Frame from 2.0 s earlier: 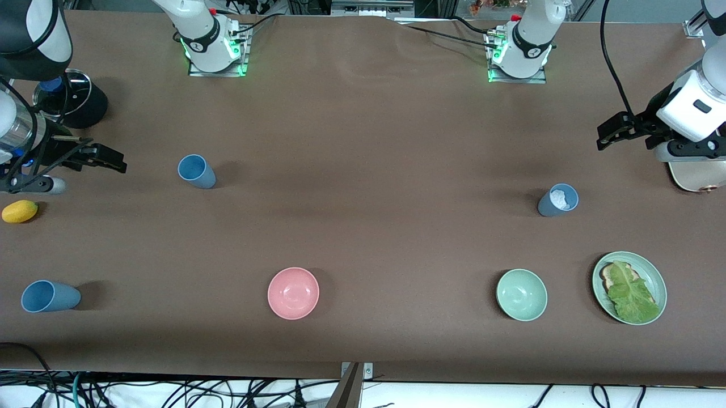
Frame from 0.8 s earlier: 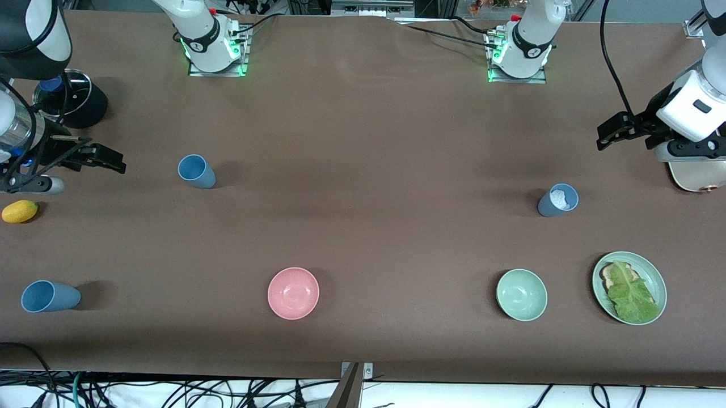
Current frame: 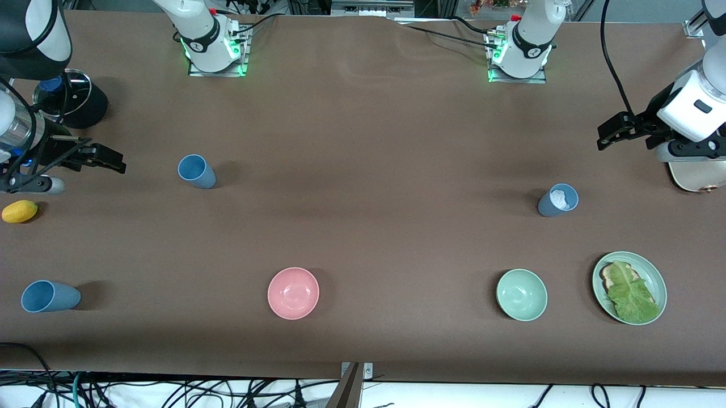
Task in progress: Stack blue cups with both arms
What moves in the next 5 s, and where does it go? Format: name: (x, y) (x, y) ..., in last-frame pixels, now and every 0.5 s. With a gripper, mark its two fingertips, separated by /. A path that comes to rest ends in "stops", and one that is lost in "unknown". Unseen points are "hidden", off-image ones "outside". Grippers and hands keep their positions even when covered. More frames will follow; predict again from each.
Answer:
robot's left gripper: (601, 145)/(645, 144) (601, 145)/(646, 144) (601, 145)/(645, 144) (601, 145)/(645, 144) (600, 145)/(645, 144) (600, 146)/(645, 145) (600, 144)/(643, 142) (602, 181)/(640, 179) (573, 189)/(607, 188) (570, 200)/(598, 198) (571, 201)/(574, 201)

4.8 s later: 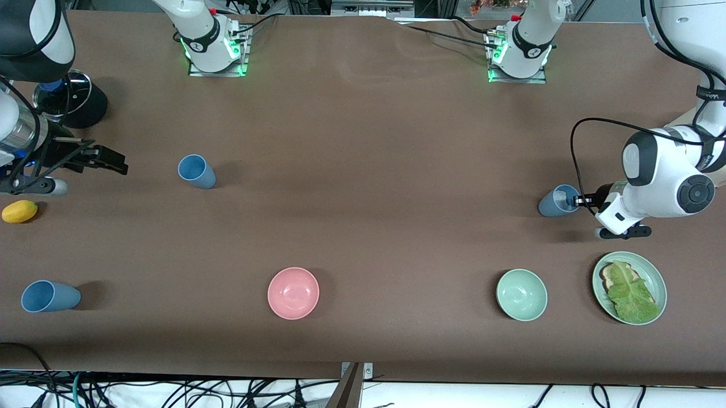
blue cup with crumpled white paper: (558, 201) (556, 205) (517, 208) (439, 188) (391, 179) stops
robot's left gripper: (572, 201)/(584, 200) (570, 202)/(570, 202) (536, 208)/(536, 208) (451, 181)/(451, 181) (393, 173)/(394, 173) (399, 180)/(399, 180) (395, 183)/(409, 183) (447, 179)/(484, 176) (531, 157)/(575, 159) (595, 148)/(641, 146) (591, 142)/(635, 142)
robot's right gripper: (84, 168)/(124, 170) (84, 169)/(124, 170) (85, 168)/(125, 170) (85, 169)/(125, 170) (85, 169)/(125, 170) (91, 171)/(130, 172) (120, 174)/(155, 175) (144, 168)/(176, 170) (154, 167)/(184, 167) (161, 171)/(189, 171) (173, 173)/(184, 173)

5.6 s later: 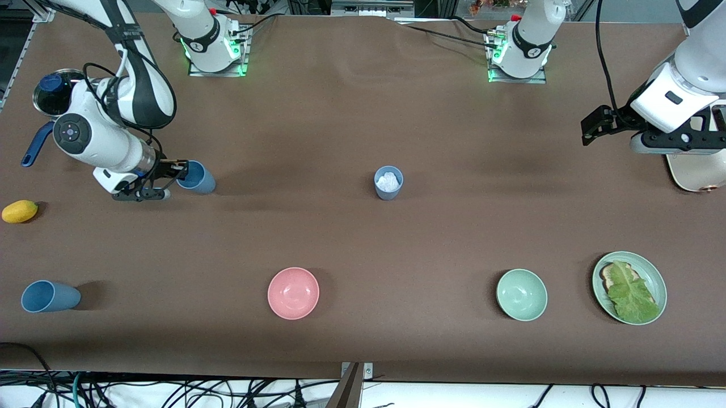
empty blue cup: (196, 177) (236, 177) (311, 182) (363, 187) (371, 183) (379, 180) stops
robot's right gripper: (181, 176)/(182, 176) (219, 176)/(221, 176) (297, 179)/(299, 179) (349, 181)/(351, 181) (367, 172)/(369, 173) (369, 174)/(371, 174) (368, 175)/(370, 175) (355, 175)/(379, 179) (327, 179)/(360, 187) (265, 188)/(301, 195) (166, 204)/(205, 208)

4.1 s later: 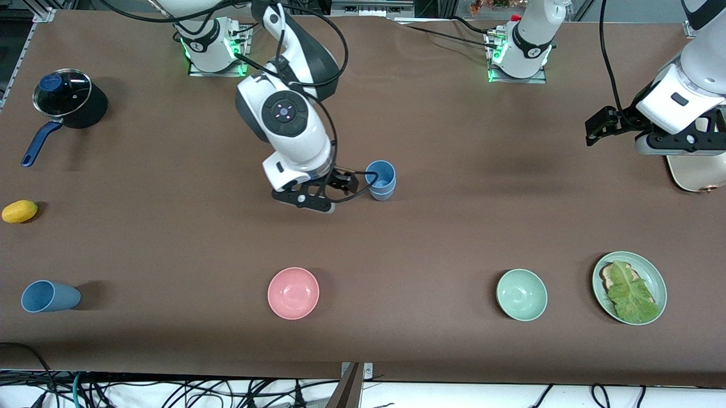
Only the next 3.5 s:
robot's right gripper: (312, 181)/(346, 189) (240, 193)/(277, 199) (144, 203)/(184, 208) (115, 187)/(157, 194) (93, 179)/(134, 187) (82, 175)/(120, 181) (78, 145)/(118, 151) (100, 143)/(139, 149)

